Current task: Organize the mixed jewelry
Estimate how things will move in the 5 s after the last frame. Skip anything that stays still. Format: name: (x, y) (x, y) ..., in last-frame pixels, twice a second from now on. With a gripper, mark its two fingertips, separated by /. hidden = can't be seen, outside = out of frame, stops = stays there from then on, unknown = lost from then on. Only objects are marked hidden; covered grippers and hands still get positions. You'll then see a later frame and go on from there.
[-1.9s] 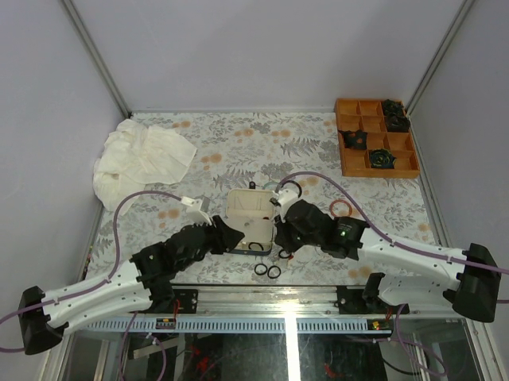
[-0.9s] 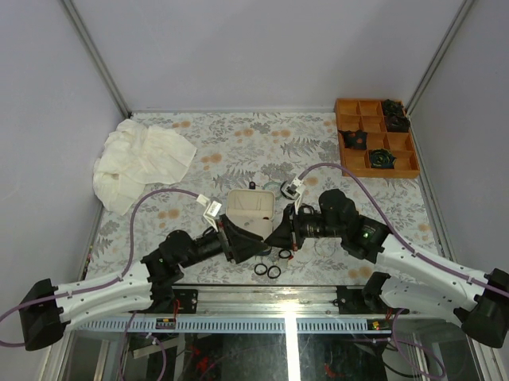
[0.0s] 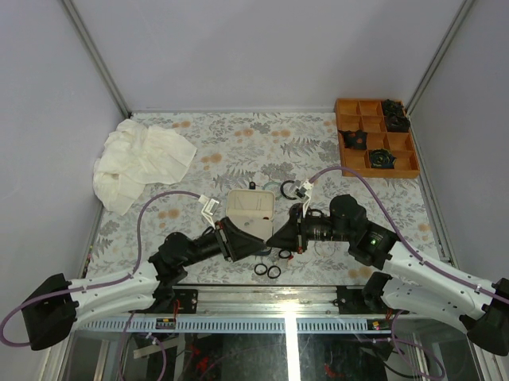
small stud earring: (266, 244) (266, 244) (265, 244) (264, 244) (264, 243) (266, 242) (268, 241) (270, 222) (255, 210) (252, 212) (251, 213)
robot's left gripper: (267, 241)/(267, 243) (268, 241)/(268, 242) (267, 242)/(267, 243) (267, 240)/(266, 241) (266, 241)/(266, 242) (266, 238)/(266, 239) (268, 239)/(268, 240) (267, 219)/(269, 219) (249, 207)/(252, 207) (247, 209)/(250, 209) (245, 210)/(248, 210)
robot's right gripper: (266, 242)/(266, 242) (266, 241)/(266, 241) (265, 242)/(265, 242) (265, 240)/(265, 240) (265, 241)/(265, 241) (268, 245)/(270, 241) (271, 240)/(273, 235) (288, 223)/(295, 219) (288, 201)/(300, 198) (280, 181)/(289, 181) (272, 182)/(280, 183)

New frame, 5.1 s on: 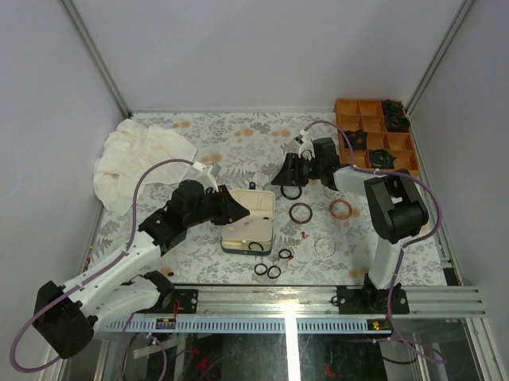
small stud earring: (251, 214) (250, 215) (249, 216) (248, 220) (240, 231) hidden hidden hidden hidden hidden hidden
robot's left gripper: (245, 211)/(248, 211) (245, 212)/(248, 211) (245, 214)/(247, 213) (244, 215)/(247, 215) (234, 230)/(237, 230) (231, 239)/(235, 239) (234, 241)/(238, 241) (234, 244)/(238, 244) (231, 243)/(235, 244) stops
robot's right gripper: (272, 183)/(280, 183) (267, 191)/(275, 192) (266, 197)/(273, 197) (264, 194)/(269, 194) (260, 197)/(264, 196) stops

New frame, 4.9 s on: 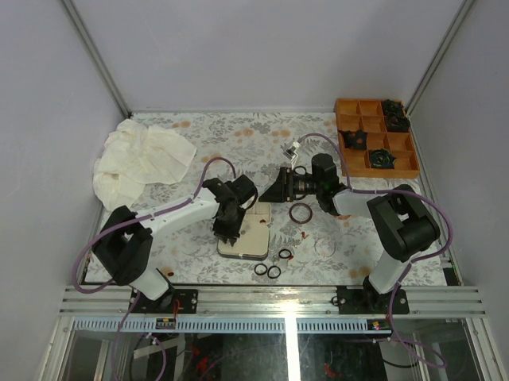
cream jewelry case: (244, 229) (244, 229) (244, 229) (244, 229) (244, 229) (244, 229) (245, 230) (243, 231) (235, 228) (232, 225) (232, 225)
robot's left gripper: (228, 242)/(232, 243) (225, 243)/(229, 244) (236, 238)/(240, 240) (248, 246)/(252, 249) (251, 247)/(255, 249) (253, 242)/(257, 245) (253, 241)/(257, 243) (254, 239)/(258, 242) (253, 242)/(256, 245) (248, 246)/(252, 248) (245, 243)/(249, 246)
robot's right gripper: (259, 199)/(262, 198) (258, 199)/(262, 198) (258, 199)/(262, 198) (257, 199)/(261, 199) (249, 196)/(252, 198) (254, 192)/(259, 194) (266, 198)/(270, 201) (266, 202)/(268, 203) (255, 195)/(257, 196) stops

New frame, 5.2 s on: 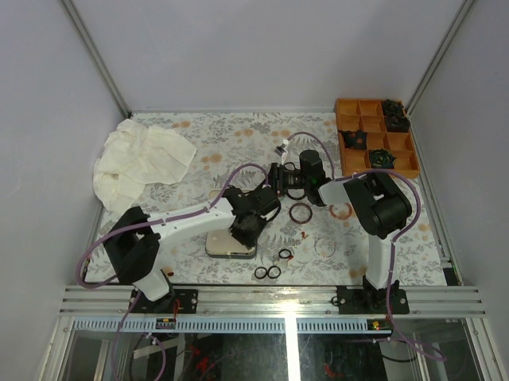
robot's left gripper: (245, 243)/(248, 245) (244, 242)/(248, 244) (247, 243)/(251, 244) (240, 248)/(243, 249) (241, 254)/(245, 255) (245, 253)/(249, 254) (243, 245)/(246, 246) stops

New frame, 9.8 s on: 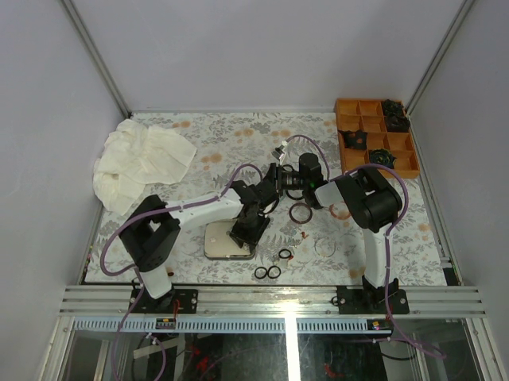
robot's left gripper: (243, 246)/(252, 249) (247, 239)/(257, 243) (246, 220)/(257, 223) (221, 194)/(232, 192) (210, 173)/(220, 169) (205, 182)/(215, 177) (204, 181)/(213, 175) (214, 187)/(215, 187) stops
robot's right gripper: (249, 193)/(250, 194) (248, 193)/(250, 194) (248, 194)/(249, 196) (248, 197)/(250, 198) (247, 199)/(249, 199) (246, 200)/(248, 200) (243, 199)/(245, 199) (240, 201)/(242, 201) (239, 203)/(242, 202) (239, 201)/(242, 200) (236, 208)/(239, 207)

